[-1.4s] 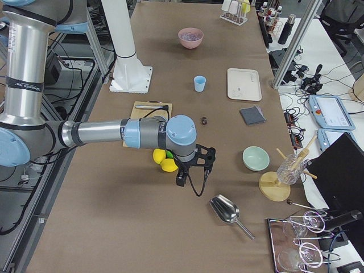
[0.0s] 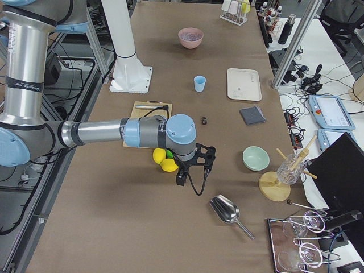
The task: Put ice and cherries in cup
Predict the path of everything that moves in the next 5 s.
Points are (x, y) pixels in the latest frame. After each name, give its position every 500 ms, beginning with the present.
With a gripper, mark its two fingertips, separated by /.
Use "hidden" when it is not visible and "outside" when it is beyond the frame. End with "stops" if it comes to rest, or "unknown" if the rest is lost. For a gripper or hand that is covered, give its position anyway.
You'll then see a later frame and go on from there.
robot's left gripper: outside outside outside outside outside outside outside (212, 1)/(208, 5) (208, 13)/(206, 18) (199, 25)/(197, 30) (197, 31)/(194, 36)

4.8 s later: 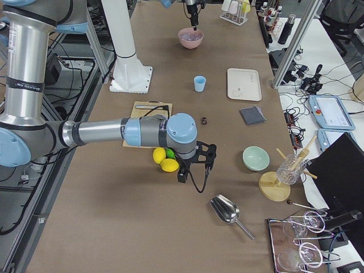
robot's left gripper: (196, 29)/(194, 34) (197, 34)/(195, 39) (198, 36)/(196, 40) (196, 37)/(195, 41) (195, 38)/(194, 43) (195, 40)/(194, 43) (195, 41)/(194, 42) (195, 40)/(194, 42) (197, 34)/(196, 36) (199, 29)/(199, 30) (201, 37)/(200, 37)

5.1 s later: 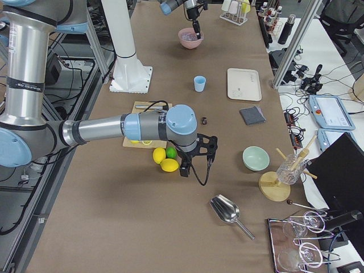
clear ice cube: (201, 38) (199, 52) (199, 65) (201, 73) (201, 75) (200, 78) hidden hidden hidden hidden hidden
robot's left gripper: (200, 40)/(199, 40) (196, 57)/(195, 57) (196, 68)/(196, 68) (199, 75)/(199, 76) (199, 77)/(199, 78) (199, 77)/(199, 78) (197, 71)/(197, 75) (195, 51)/(194, 55) (195, 30)/(193, 36) (190, 23)/(188, 30) (190, 27)/(187, 33)

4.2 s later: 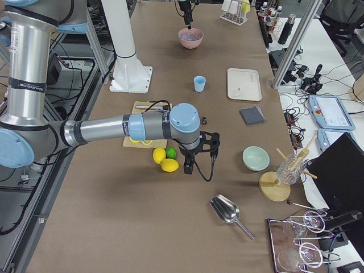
robot's left gripper: (192, 25)/(190, 31) (190, 25)/(188, 31) (189, 27)/(187, 33) (188, 32)/(187, 35) (187, 34)/(186, 38) (187, 36)/(186, 39) (187, 36)/(185, 39) (187, 36)/(186, 40) (186, 37)/(185, 40) stops

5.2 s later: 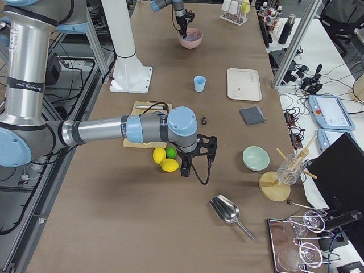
clear ice cube: (185, 38) (191, 36) (197, 35) (201, 37) (201, 55) (201, 66) (202, 70) (203, 74) hidden hidden hidden
robot's left gripper: (185, 39)/(184, 41) (186, 37)/(186, 39) (194, 35)/(193, 36) (204, 38)/(203, 39) (201, 58)/(201, 58) (200, 69)/(200, 70) (202, 72)/(202, 73) (203, 76)/(203, 77) (203, 76)/(203, 78) (202, 66)/(202, 70) (206, 39)/(206, 45)
robot's right gripper: (191, 152)/(188, 172) (191, 152)/(188, 172) (191, 151)/(188, 171) (192, 150)/(189, 170) (193, 150)/(190, 170) (193, 149)/(190, 170) (195, 147)/(193, 167) (197, 146)/(194, 166) (197, 146)/(194, 166) (197, 145)/(195, 165) (196, 140)/(195, 160)

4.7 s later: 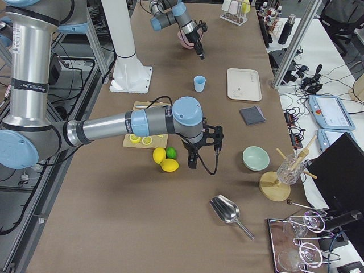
robot's left gripper: (203, 57)/(203, 62) (206, 32)/(207, 38) (201, 20)/(202, 26) (200, 22)/(199, 28) (197, 25)/(193, 31) (192, 30)/(187, 36) (188, 36)/(183, 40) (188, 38)/(183, 42) (188, 39)/(183, 42) (188, 40)/(183, 44) (186, 41)/(183, 44)
robot's right gripper: (197, 145)/(195, 165) (198, 138)/(197, 158) (199, 136)/(199, 156) (199, 136)/(199, 156) (199, 138)/(198, 157) (196, 142)/(195, 161) (197, 146)/(195, 165) (196, 148)/(193, 168) (197, 148)/(193, 168) (198, 147)/(195, 168) (199, 146)/(196, 167)

